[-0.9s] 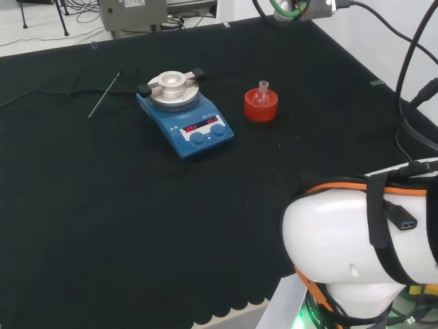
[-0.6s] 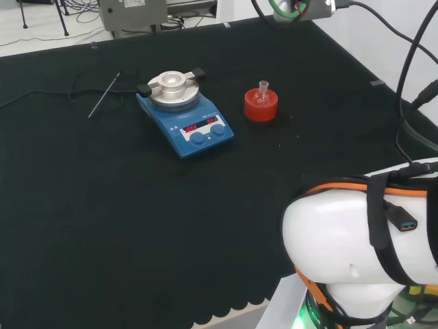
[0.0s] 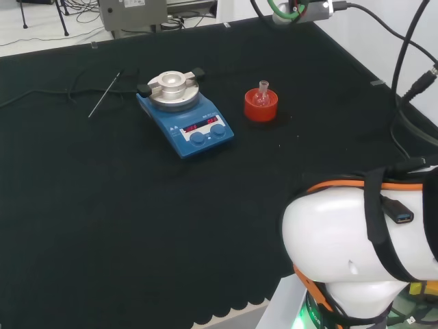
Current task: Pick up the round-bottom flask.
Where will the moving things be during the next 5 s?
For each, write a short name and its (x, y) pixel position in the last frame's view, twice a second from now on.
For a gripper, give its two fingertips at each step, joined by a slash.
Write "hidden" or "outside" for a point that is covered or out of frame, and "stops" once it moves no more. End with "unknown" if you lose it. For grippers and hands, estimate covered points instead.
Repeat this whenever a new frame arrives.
robot gripper: outside outside outside (246, 20)/(256, 5) (260, 25)/(270, 10) (260, 43)/(271, 28) (261, 69)/(272, 52) (261, 82)/(272, 65) (260, 91)/(271, 73) (260, 95)/(270, 78) (259, 95)/(269, 80)

